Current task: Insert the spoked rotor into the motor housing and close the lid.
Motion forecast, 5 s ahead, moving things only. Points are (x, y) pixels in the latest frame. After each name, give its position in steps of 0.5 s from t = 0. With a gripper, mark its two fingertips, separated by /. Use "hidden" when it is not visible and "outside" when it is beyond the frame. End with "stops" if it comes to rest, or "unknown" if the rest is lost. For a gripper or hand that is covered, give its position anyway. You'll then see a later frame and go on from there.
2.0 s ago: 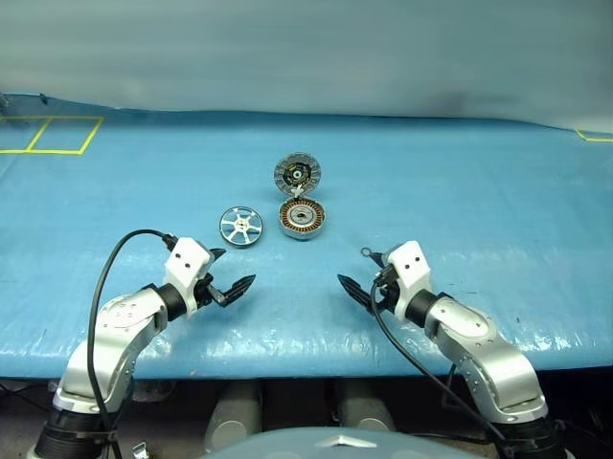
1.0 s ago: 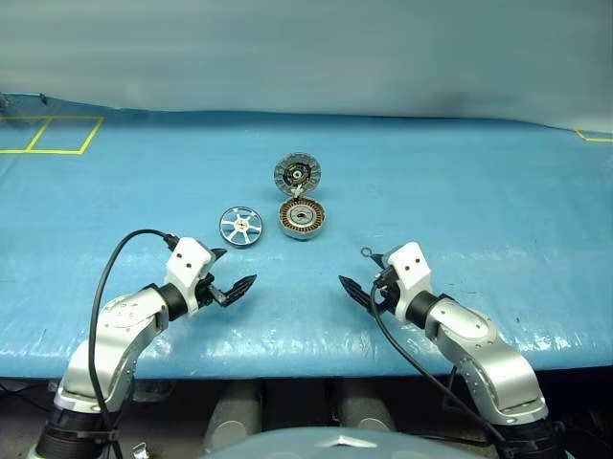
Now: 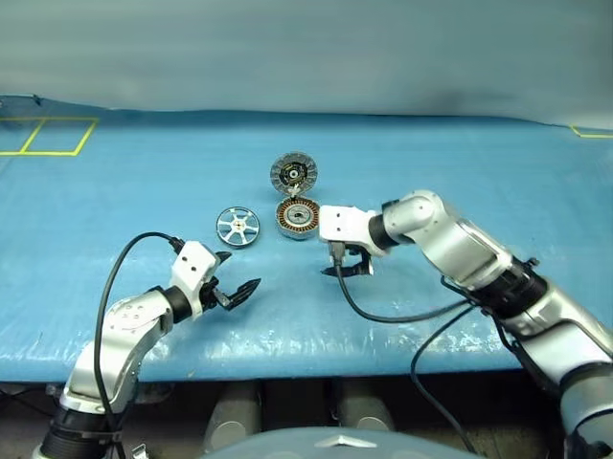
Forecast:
motor housing with copper coils: (299, 218) (298, 218) (298, 218) (299, 220) (302, 246) (300, 263) (292, 270) (292, 273) stops
round metal motor lid: (294, 173) (294, 173) (294, 173) (292, 175) (295, 198) (294, 214) (284, 222) (283, 225) (287, 224) stops
left gripper: (232, 253)/(261, 279) (235, 266)/(262, 295) (239, 264)/(267, 294) (239, 263)/(268, 294) (239, 262)/(268, 292) (241, 261)/(270, 291) (244, 260)/(272, 291) (248, 259)/(276, 291) (243, 262)/(271, 292) stops
right gripper: (330, 235)/(321, 273) (308, 205)/(303, 247) (306, 206)/(300, 247) (303, 209)/(299, 240) (309, 234)/(304, 267) (309, 249)/(304, 291) (302, 256)/(296, 308) (308, 245)/(299, 298) (349, 235)/(327, 270) (374, 229)/(340, 246) (378, 239)/(347, 248)

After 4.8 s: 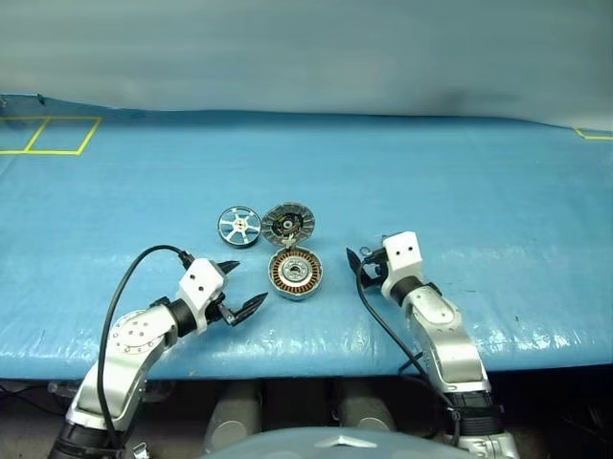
small dark washer: (366, 251) (364, 251) (337, 251) (310, 250) (292, 260) (290, 265) (290, 267) (293, 270) stops
right gripper: (382, 236)/(347, 248) (372, 243)/(347, 248) (343, 244)/(326, 251) (314, 245)/(306, 254) (296, 254)/(288, 262) (293, 259)/(284, 266) (292, 260)/(284, 267) (298, 257)/(278, 275) (300, 252)/(279, 270) (293, 257)/(285, 264) (292, 262)/(288, 265)

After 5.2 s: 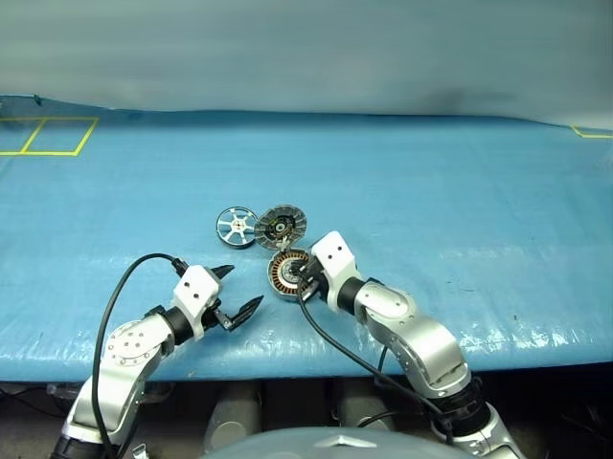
left gripper: (235, 266)/(263, 296) (235, 266)/(263, 296) (235, 266)/(263, 296) (235, 266)/(263, 296) (218, 244)/(243, 275) (223, 199)/(227, 240) (239, 208)/(222, 235) (251, 214)/(227, 243) (248, 214)/(225, 236) (243, 213)/(226, 228) (244, 219)/(236, 228)
right gripper: (293, 262)/(289, 266) (293, 266)/(289, 270) (288, 268)/(284, 271) (286, 259)/(283, 263) (303, 254)/(299, 258) (304, 257)/(300, 261) (304, 254)/(300, 258) (305, 260)/(301, 264) (302, 263)/(299, 266) stops

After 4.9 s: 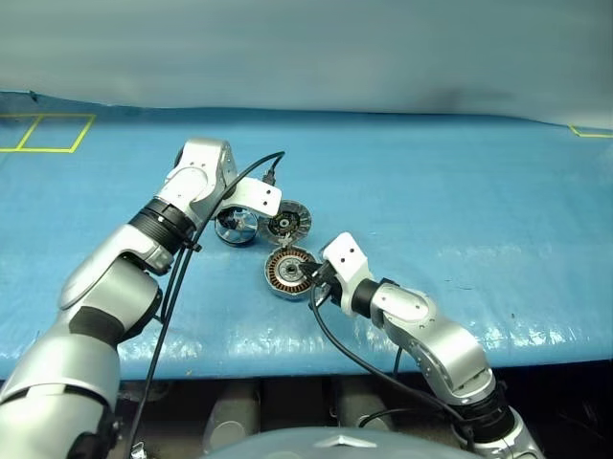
spoked rotor: (237, 225) (236, 225) (231, 225) (214, 221) (195, 241) (232, 253) (279, 260) (288, 258) stops
left gripper: (244, 218)/(236, 228) (241, 221)/(235, 231) (234, 226)/(229, 234) (217, 220)/(213, 227) (199, 238)/(195, 247) (227, 246)/(232, 260) (269, 252)/(279, 268) (279, 247)/(288, 264) (281, 248)/(286, 265) (283, 250)/(285, 267) (286, 251)/(287, 268)
right gripper: (301, 263)/(298, 266) (300, 263)/(297, 267) (300, 263)/(297, 267) (301, 263)/(298, 267) (299, 264)/(296, 267) (305, 270)/(302, 274) (317, 272)/(314, 276) (325, 272)/(322, 276) (329, 282)/(326, 286) (326, 288)/(324, 292) (325, 290)/(323, 293)

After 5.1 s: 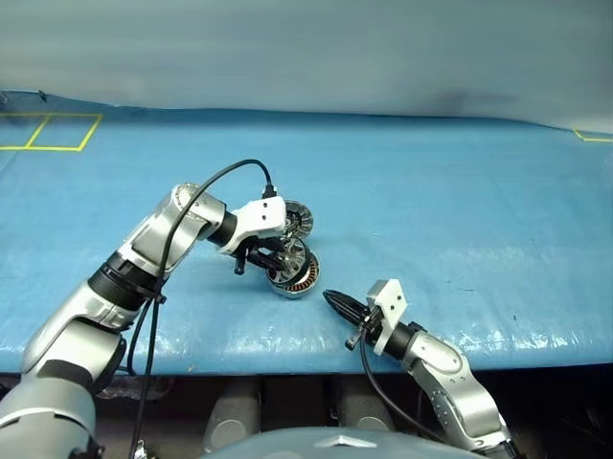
left gripper: (286, 251)/(287, 268) (290, 251)/(289, 268) (293, 253)/(290, 268) (297, 252)/(291, 271) (298, 244)/(289, 281) (293, 250)/(293, 289) (271, 267)/(274, 276) (260, 250)/(263, 253) (273, 228)/(275, 232) (286, 207)/(288, 210) (296, 206)/(298, 211)
right gripper: (325, 290)/(323, 294) (325, 289)/(323, 293) (325, 289)/(322, 291) (325, 288)/(322, 291) (326, 289)/(323, 292) (332, 284)/(330, 288) (320, 261)/(317, 265) (294, 258)/(292, 262) (300, 277)/(297, 281) (306, 296)/(303, 300) (305, 304)/(302, 308)

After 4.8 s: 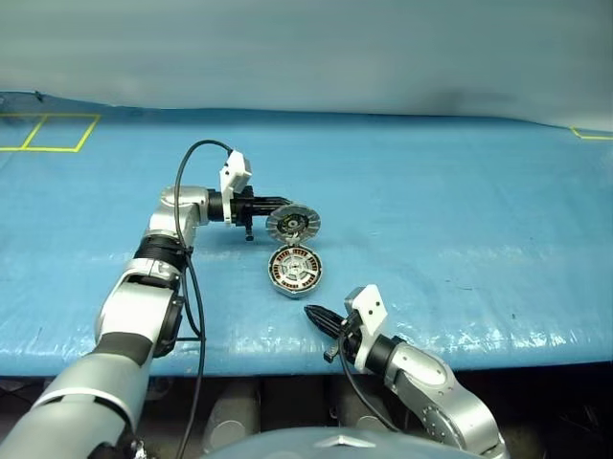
round metal motor lid: (293, 224) (294, 234) (298, 267) (298, 267) (297, 267) (297, 267) (296, 267) (294, 267) stops
left gripper: (290, 200)/(293, 204) (305, 216)/(306, 221) (304, 264)/(304, 269) (303, 284)/(303, 289) (287, 275)/(289, 279) (272, 266)/(275, 269) (265, 262)/(268, 265) (265, 261)/(268, 264) (265, 260)/(268, 264) (264, 259)/(267, 263) (262, 257)/(265, 260)
right gripper: (306, 305)/(304, 309) (304, 303)/(301, 307) (306, 301)/(304, 305) (333, 294)/(330, 297) (320, 273)/(308, 286) (307, 252)/(285, 275) (300, 245)/(276, 272) (298, 246)/(275, 272) (295, 247)/(275, 272) stops

